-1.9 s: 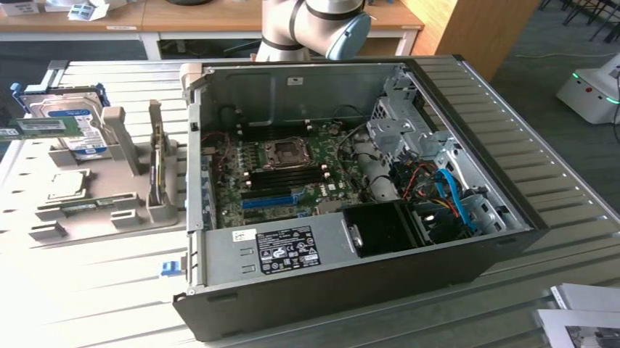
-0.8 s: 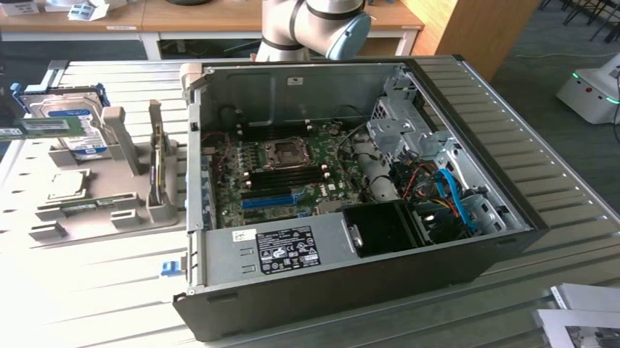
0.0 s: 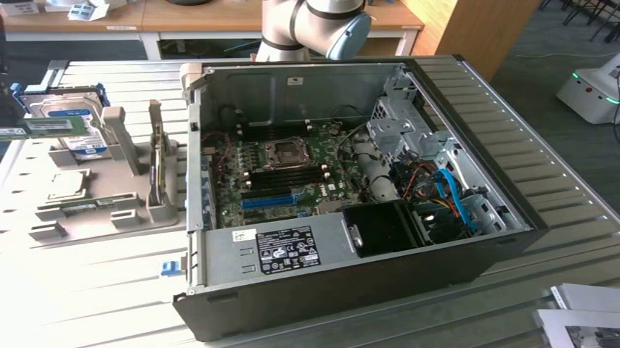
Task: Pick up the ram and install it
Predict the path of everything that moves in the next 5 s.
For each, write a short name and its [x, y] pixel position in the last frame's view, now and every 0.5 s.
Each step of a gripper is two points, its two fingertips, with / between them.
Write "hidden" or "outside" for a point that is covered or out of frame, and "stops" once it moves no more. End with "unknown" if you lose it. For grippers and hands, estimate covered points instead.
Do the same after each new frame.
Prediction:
green RAM stick: [12, 129] [15, 128] [18, 128] [22, 128] [25, 128] [29, 127] [34, 127] [40, 127] [46, 127] [51, 126] [57, 126]
black robot gripper: [3, 127]/[6, 123] [6, 126]/[9, 122] [10, 126]/[13, 122] [13, 125]/[16, 121] [17, 125]/[20, 121] [22, 124]/[25, 120] [28, 124]/[30, 120] [33, 123]/[35, 119] [40, 123]/[42, 119] [46, 122]/[48, 118] [52, 122]/[54, 118]

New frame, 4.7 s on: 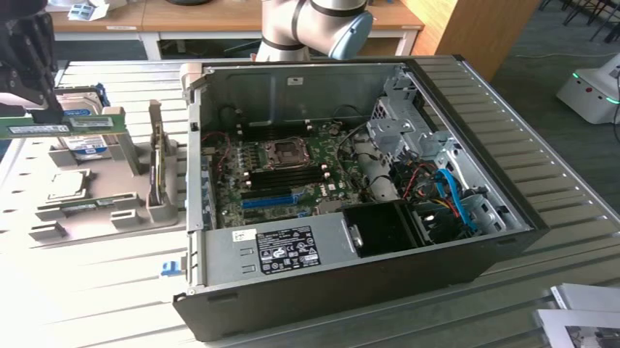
green RAM stick: [53, 126] [59, 126] [67, 125] [76, 125] [86, 124] [95, 123] [105, 122] [115, 122] [125, 121] [134, 121] [142, 120]
black robot gripper: [48, 122]/[50, 118] [55, 122]/[56, 118] [62, 122]/[64, 118] [72, 121]/[74, 117] [81, 121]/[83, 117] [91, 120]/[93, 116] [101, 120]/[103, 116] [111, 119]/[113, 115] [121, 118]/[123, 115] [130, 118]/[132, 114] [139, 117]/[141, 113]

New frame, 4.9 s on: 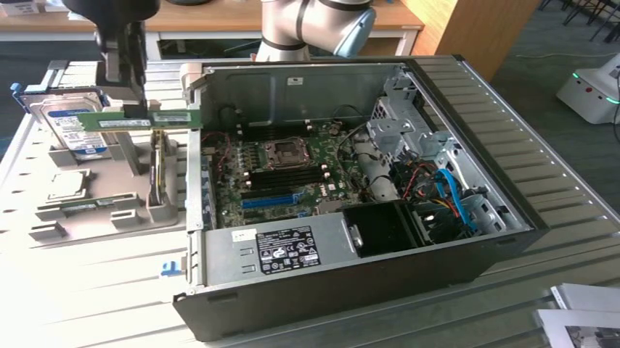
green RAM stick: [140, 120] [150, 119] [161, 119] [172, 118] [183, 118] [194, 117] [205, 116] [215, 116] [226, 115] [236, 114] [248, 114]
black robot gripper: [137, 117]/[139, 113] [147, 116]/[149, 112] [158, 116]/[160, 112] [170, 115]/[171, 111] [180, 114]/[181, 110] [192, 114]/[193, 110] [202, 114]/[203, 110] [213, 113]/[214, 109] [224, 112]/[225, 108] [235, 111]/[236, 107] [247, 110]/[248, 107]

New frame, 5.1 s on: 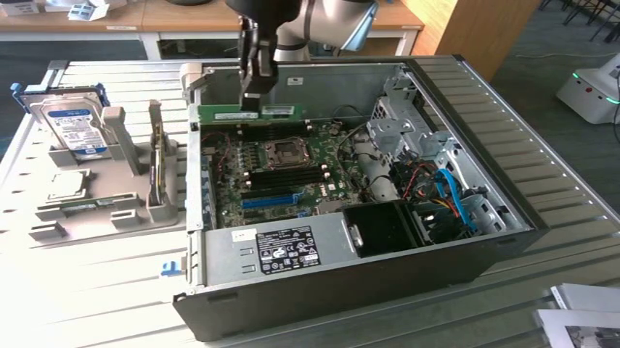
green RAM stick: [251, 114] [261, 113] [271, 113] [281, 112] [291, 112] [299, 111] [300, 108] [301, 106] [301, 103] stops
black robot gripper: [250, 110]/[251, 106] [260, 110]/[261, 106] [271, 109]/[272, 105] [282, 108]/[282, 104] [293, 108]/[293, 104] [301, 107]/[301, 103] [302, 104]/[302, 101] [303, 102]/[303, 98] [303, 100]/[303, 96] stops

